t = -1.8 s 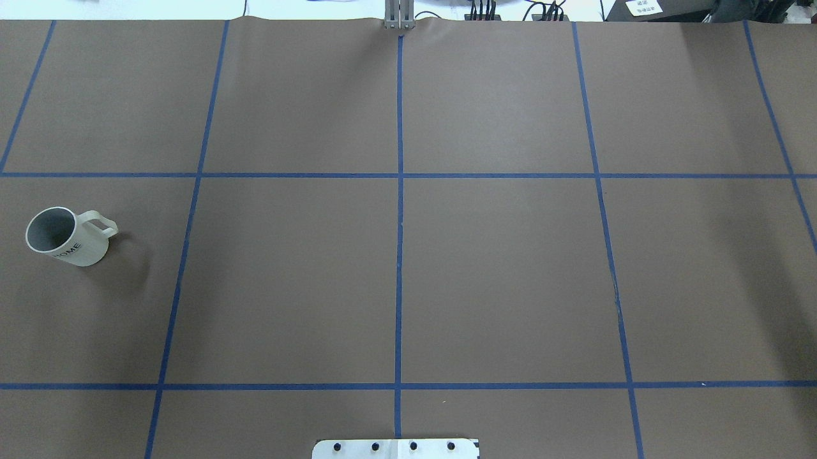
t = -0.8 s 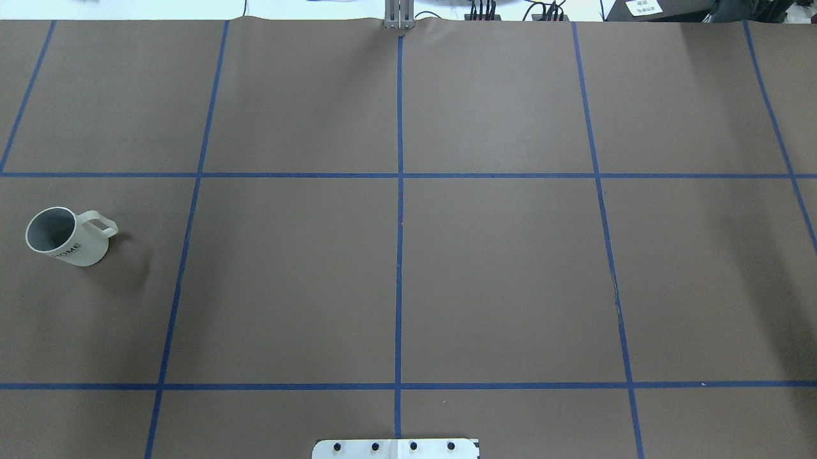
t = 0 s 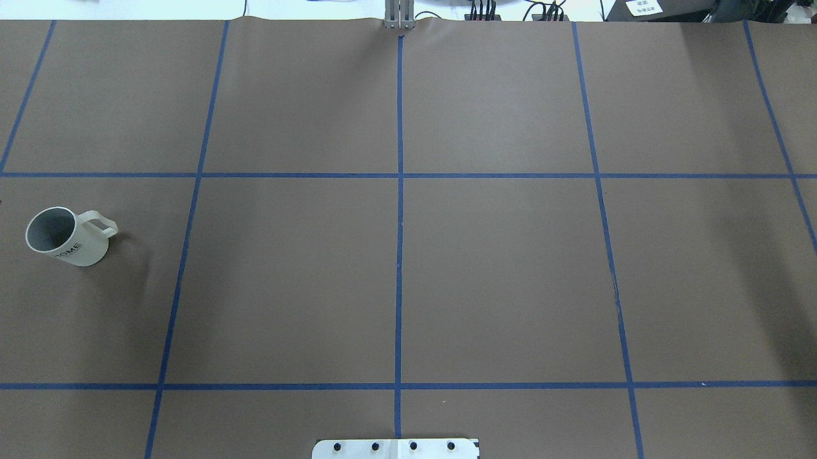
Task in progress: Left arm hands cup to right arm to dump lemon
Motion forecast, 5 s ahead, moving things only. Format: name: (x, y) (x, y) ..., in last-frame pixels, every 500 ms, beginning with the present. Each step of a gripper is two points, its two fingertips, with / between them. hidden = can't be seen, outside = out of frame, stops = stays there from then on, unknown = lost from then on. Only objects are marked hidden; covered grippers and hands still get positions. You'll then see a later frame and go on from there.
white mug: (70, 237) (70, 237) (84, 227) (100, 216) (169, 182) (263, 137) (342, 113) (375, 102) (405, 114) (419, 127) (432, 140)
yellow lemon: hidden hidden hidden hidden hidden hidden hidden (374, 107) (406, 117) (419, 130) (432, 144)
robot's left gripper: outside outside/(38, 236) (24, 233)/(48, 237) (53, 224)/(54, 224) (120, 174)/(122, 174) (230, 144)/(232, 143) (316, 117)/(318, 116) (348, 104)/(350, 103) (380, 117)/(382, 115) (407, 133)/(408, 132) (414, 142)/(416, 141)
robot's right gripper: outside outside outside outside (811, 169)/outside (670, 126)/(708, 136) (540, 116)/(579, 126) (433, 181)/(480, 180) (403, 197)/(456, 187) (408, 184)/(463, 176) (413, 180)/(468, 173)

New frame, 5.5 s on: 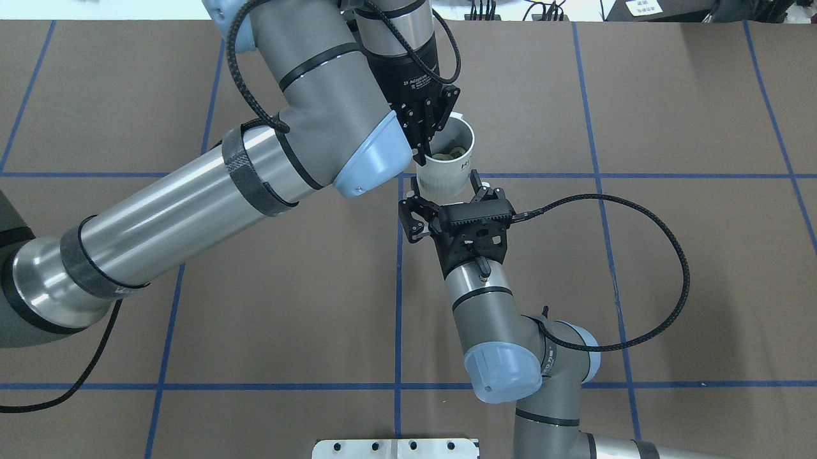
white mug: (446, 154) (447, 162) (451, 169) (450, 172) (462, 179) (561, 170) hidden hidden hidden hidden hidden
yellow lemon: (446, 158) (448, 166) (452, 175) (451, 179) (465, 185) hidden hidden hidden hidden hidden hidden
robot's left gripper: (423, 161)/(425, 160) (424, 171)/(425, 170) (428, 178)/(430, 177) (429, 180)/(433, 177) (405, 150)/(446, 123) (382, 132)/(437, 95) (376, 134)/(430, 98) (376, 137)/(429, 101) stops
robot's right gripper: (415, 180)/(469, 174) (415, 181)/(470, 174) (416, 182)/(471, 175) (417, 183)/(466, 177) (428, 191)/(476, 184) (515, 183)/(558, 178) (679, 175)/(717, 168) (796, 195)/outside outside outside outside

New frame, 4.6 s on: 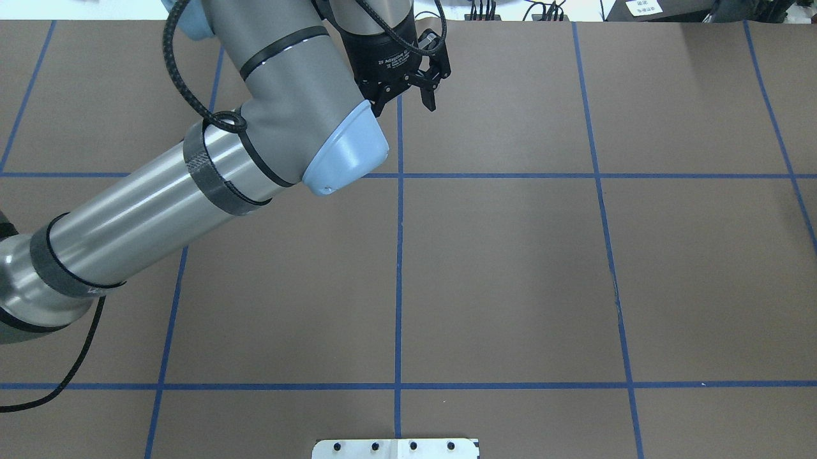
white mug: hidden hidden hidden hidden hidden hidden hidden hidden (771, 133) (637, 119) (509, 137)
robot's left gripper: (375, 142)/(427, 109) (374, 140)/(427, 106) (372, 137)/(425, 102) (368, 133)/(421, 98) (363, 129)/(416, 94) (359, 123)/(412, 87) (357, 121)/(410, 85) (356, 122)/(409, 87) (354, 121)/(407, 86) (358, 117)/(410, 83) (364, 122)/(417, 88)
robot's right gripper: outside outside outside outside outside outside outside outside (756, 118)/(746, 147) (601, 118)/(629, 130) (471, 145)/(513, 148)

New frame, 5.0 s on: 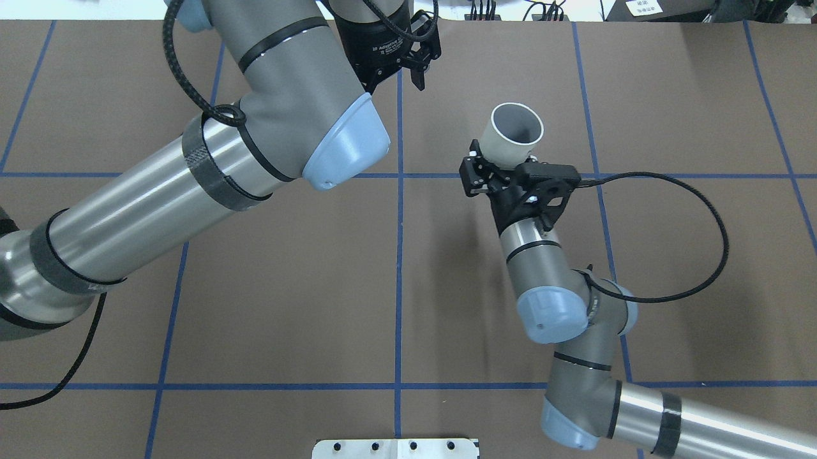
white mug: (511, 136) (447, 156) (436, 155) (430, 152) (432, 150) (433, 151) (432, 153) (433, 148) (435, 138) (404, 133) (324, 136)
robot's left gripper: (364, 121)/(416, 87) (373, 128)/(424, 97) (383, 149)/(428, 122) (383, 161)/(424, 138) (391, 172)/(426, 152) (402, 169)/(420, 160) (406, 168)/(417, 161) (410, 166)/(412, 165) (411, 158)/(413, 157) (399, 118)/(401, 116) (287, 138)/(289, 137)
robot's right gripper: (474, 144)/(516, 147) (415, 165)/(462, 165) (401, 169)/(449, 168) (405, 158)/(453, 158) (407, 153)/(455, 154) (406, 154)/(455, 155) (405, 157)/(453, 158) (405, 158)/(454, 159) (405, 182)/(458, 181) (412, 189)/(463, 186) (454, 166)/(505, 161)

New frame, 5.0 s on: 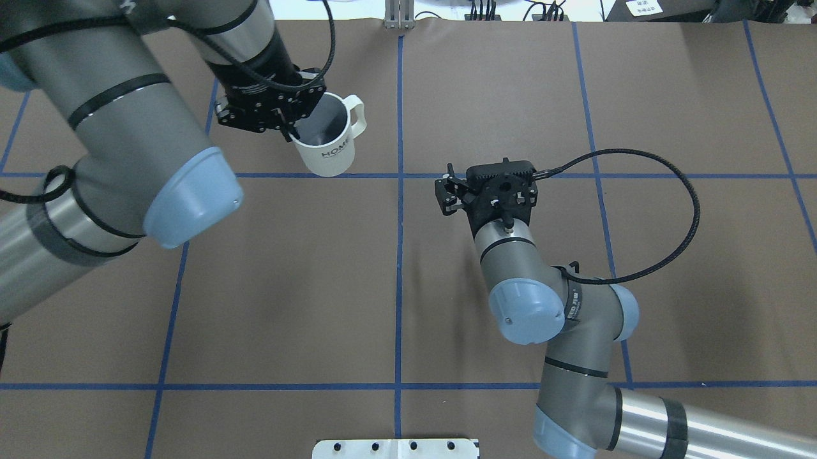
white mug: (327, 135) (242, 167) (158, 200) (73, 232) (66, 242) (62, 251) stops
robot's left gripper: (291, 136)/(294, 135) (182, 173)/(185, 173) (83, 202)/(85, 202) (32, 227)/(35, 227) (29, 244)/(31, 244) (12, 239)/(40, 238) outside outside outside outside outside
robot's right gripper: (452, 167)/(503, 162) (519, 152)/(569, 142) (602, 141)/(651, 129) (693, 141)/(741, 131) (731, 153)/(777, 146) (754, 149)/(801, 147) (795, 135)/outside outside outside outside outside

